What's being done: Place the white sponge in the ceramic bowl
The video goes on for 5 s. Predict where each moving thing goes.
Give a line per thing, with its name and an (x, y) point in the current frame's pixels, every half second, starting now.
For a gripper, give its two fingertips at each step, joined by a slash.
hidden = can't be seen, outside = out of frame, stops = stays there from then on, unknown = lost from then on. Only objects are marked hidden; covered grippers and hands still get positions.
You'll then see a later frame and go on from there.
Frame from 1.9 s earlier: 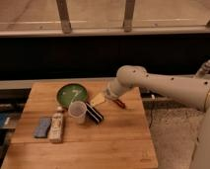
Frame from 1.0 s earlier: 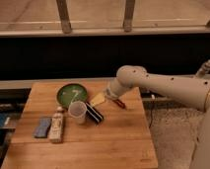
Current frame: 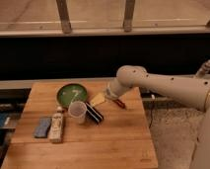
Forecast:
robot's right gripper: (92, 106)/(108, 98) (89, 106)/(105, 98) (67, 106)/(84, 93) (47, 114)/(65, 96) (49, 114)/(66, 96) (37, 120)/(52, 100) (35, 126)/(48, 106) (35, 128)/(47, 108) (34, 129)/(46, 109) (34, 132)/(46, 113) (34, 136)/(45, 116)

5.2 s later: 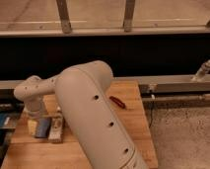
blue-gray sponge: (43, 127) (42, 128) (42, 129) (41, 130) (39, 125) (37, 120) (43, 107) (54, 91) (65, 87) (67, 86) (69, 88)
robot's right gripper: (34, 136)/(44, 117) (36, 138)/(45, 119) (38, 138)/(46, 121) (40, 133)/(43, 127) (38, 131)/(41, 125) (32, 121)/(34, 115) (39, 104)/(41, 98) (53, 86)/(54, 81) (67, 82)/(69, 76) (64, 86)/(69, 73) (63, 88)/(70, 70)

